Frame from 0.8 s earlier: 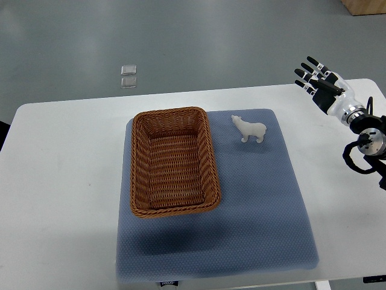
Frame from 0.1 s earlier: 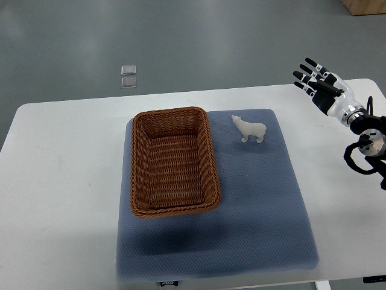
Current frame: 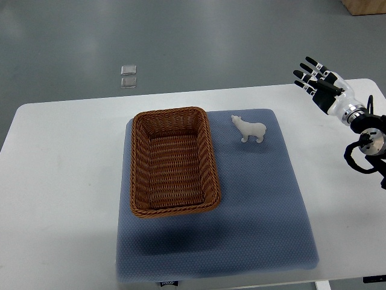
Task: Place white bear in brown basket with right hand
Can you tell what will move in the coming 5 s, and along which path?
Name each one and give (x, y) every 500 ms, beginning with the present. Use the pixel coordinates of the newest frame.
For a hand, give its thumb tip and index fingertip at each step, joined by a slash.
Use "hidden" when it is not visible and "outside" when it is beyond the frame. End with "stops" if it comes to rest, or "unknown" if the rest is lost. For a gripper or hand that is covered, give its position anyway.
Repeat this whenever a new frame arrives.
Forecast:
white toy bear: (250, 129) (250, 129) (250, 129) (250, 129) (250, 129) (250, 129) (250, 129) (250, 129) (250, 129) (250, 129) (237, 115)
black and white robot hand: (311, 83)/(306, 58) (308, 82)/(304, 56) (306, 81)/(303, 56) (292, 76)/(298, 56) (283, 76)/(292, 56) (278, 79)/(287, 56) (273, 82)/(281, 56) (261, 124)/(253, 88) (258, 137)/(247, 105) (258, 143)/(247, 118) (246, 126)/(241, 106)

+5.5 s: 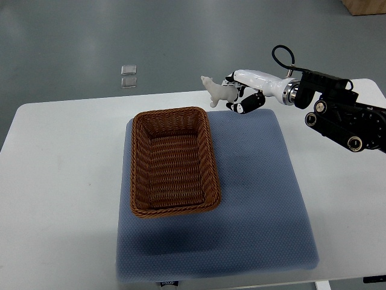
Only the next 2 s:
white toy bear: (221, 92) (183, 132) (160, 155) stops
black and white robot hand: (228, 106)/(224, 83) (198, 133)/(182, 110) (186, 134)/(164, 106) (212, 95)/(207, 62) (238, 70)/(253, 41)

